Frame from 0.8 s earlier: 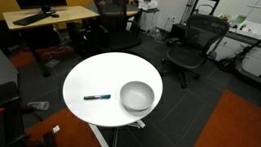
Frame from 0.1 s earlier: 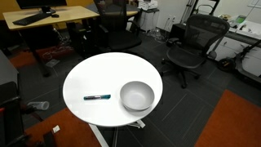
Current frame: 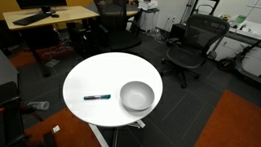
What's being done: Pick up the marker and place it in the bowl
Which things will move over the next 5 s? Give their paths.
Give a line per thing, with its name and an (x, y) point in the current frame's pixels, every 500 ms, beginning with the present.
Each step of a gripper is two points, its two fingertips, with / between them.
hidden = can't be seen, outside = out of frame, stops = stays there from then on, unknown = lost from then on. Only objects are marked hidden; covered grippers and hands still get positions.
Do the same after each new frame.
gripper: outside (15, 9)/outside (37, 31)/(41, 19) (54, 48)/(59, 34) (69, 67)/(74, 53) (77, 82)/(83, 68) (91, 88)/(95, 75) (96, 93)/(100, 80) (98, 98)/(101, 84) (95, 103)/(99, 90) (97, 101)/(99, 94)

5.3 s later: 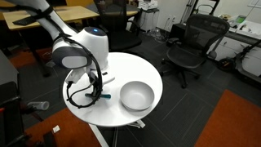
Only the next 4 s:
teal marker: (98, 96) (101, 87) (112, 78) (122, 74) (129, 75) (134, 86) (137, 97) stops
gripper: (98, 99)/(99, 95) (101, 91)/(102, 88) (112, 81)/(113, 78) (122, 77)/(123, 73) (128, 79)/(129, 75) (134, 84)/(136, 81) (135, 88)/(140, 81) (134, 89)/(143, 76) (135, 90)/(143, 77)

